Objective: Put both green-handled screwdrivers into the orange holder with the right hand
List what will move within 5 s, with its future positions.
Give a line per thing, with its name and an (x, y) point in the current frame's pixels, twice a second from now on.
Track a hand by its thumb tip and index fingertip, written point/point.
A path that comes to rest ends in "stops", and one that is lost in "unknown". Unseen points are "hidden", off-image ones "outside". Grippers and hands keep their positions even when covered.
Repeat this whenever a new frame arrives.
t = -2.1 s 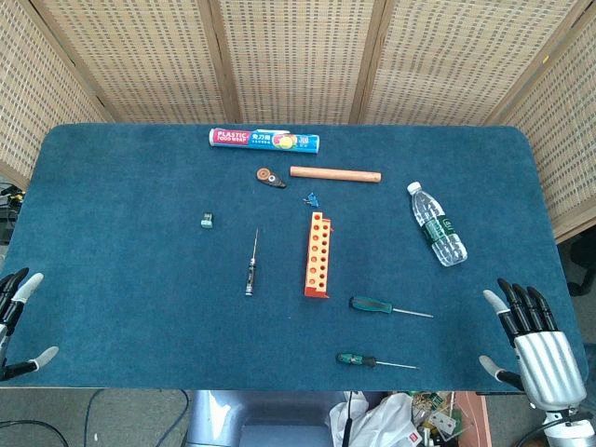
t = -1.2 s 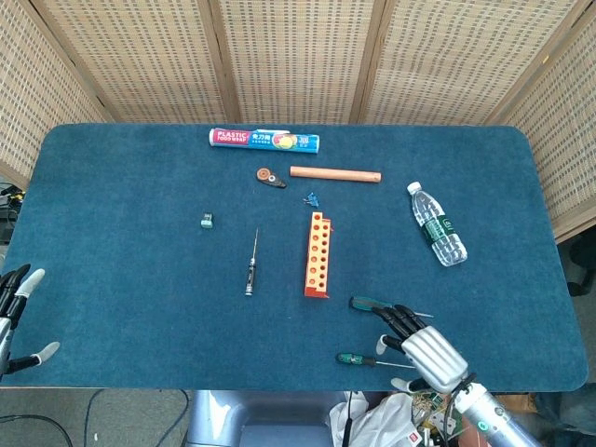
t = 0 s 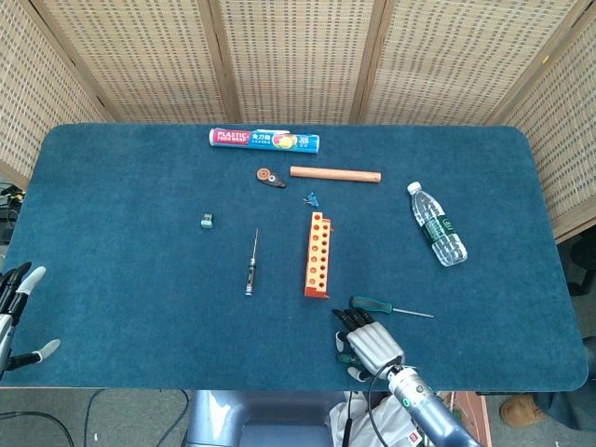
small green-handled screwdriver: (372, 360) (372, 360) (369, 357) (360, 357) (349, 341) (337, 318) (316, 273) (310, 263) (318, 267) (325, 268) (327, 267)
right robot hand: (349, 370)/(341, 350) (352, 367)/(345, 349) (353, 367)/(348, 353) (345, 367)/(339, 354) (332, 350)/(327, 337) (322, 324)/(319, 310) (312, 281)/(307, 264) (307, 268)/(306, 252) (316, 270)/(316, 255) (323, 272)/(323, 257) (325, 271)/(325, 257)

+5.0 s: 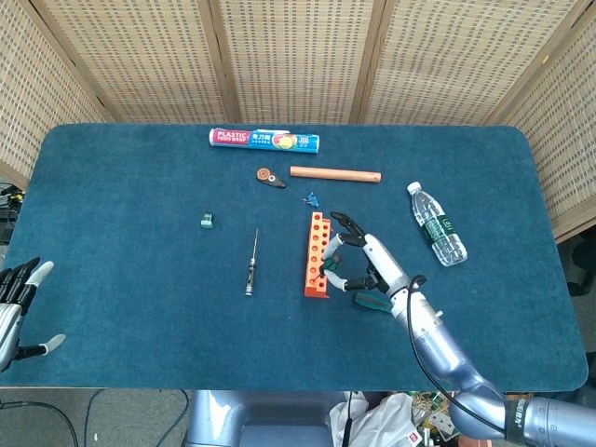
small green-handled screwdriver: (327, 267) (325, 271) (319, 272) (319, 275) (318, 280) (314, 278) stops
right robot hand: (325, 271)/(325, 257) (323, 275)/(323, 260) (317, 277)/(316, 262) (316, 281)/(315, 266) (314, 287)/(313, 273) (319, 290)/(315, 261) (346, 280)/(345, 236) (375, 305)/(372, 271) (372, 311)/(370, 284) (366, 313)/(363, 289) (364, 311)/(363, 293)

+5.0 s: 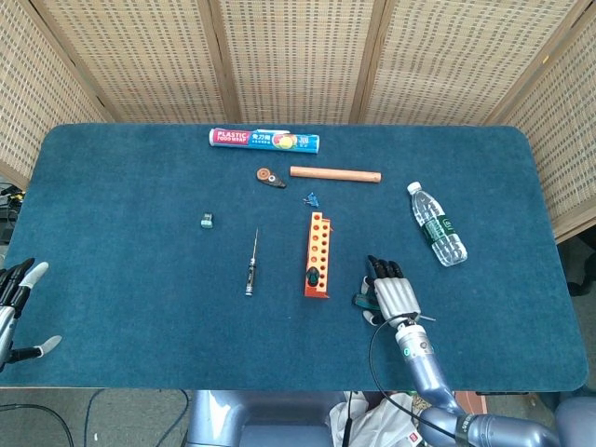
large green-handled screwdriver: (387, 307) (383, 304) (368, 290) (352, 263) (339, 235) (329, 224) (331, 233) (331, 236) (328, 237) (327, 238) (324, 243)
right robot hand: (364, 311)/(363, 293) (361, 309)/(360, 291) (356, 296)/(356, 278) (349, 268)/(350, 249) (339, 241)/(341, 221) (329, 230)/(329, 209) (330, 237)/(331, 218) (329, 239)/(329, 221) (327, 241)/(327, 223) (326, 244)/(325, 225) (323, 247)/(323, 229)

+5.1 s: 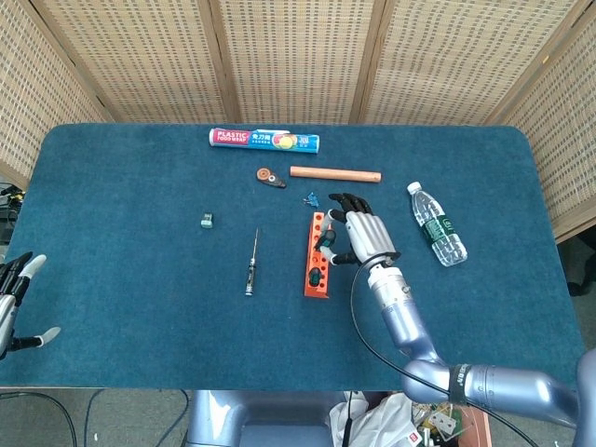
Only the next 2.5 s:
right robot hand: (322, 248)/(322, 230) (318, 252)/(318, 236) (315, 256)/(313, 229) (314, 258)/(312, 222) (341, 267)/(340, 218) (377, 279)/(378, 211)

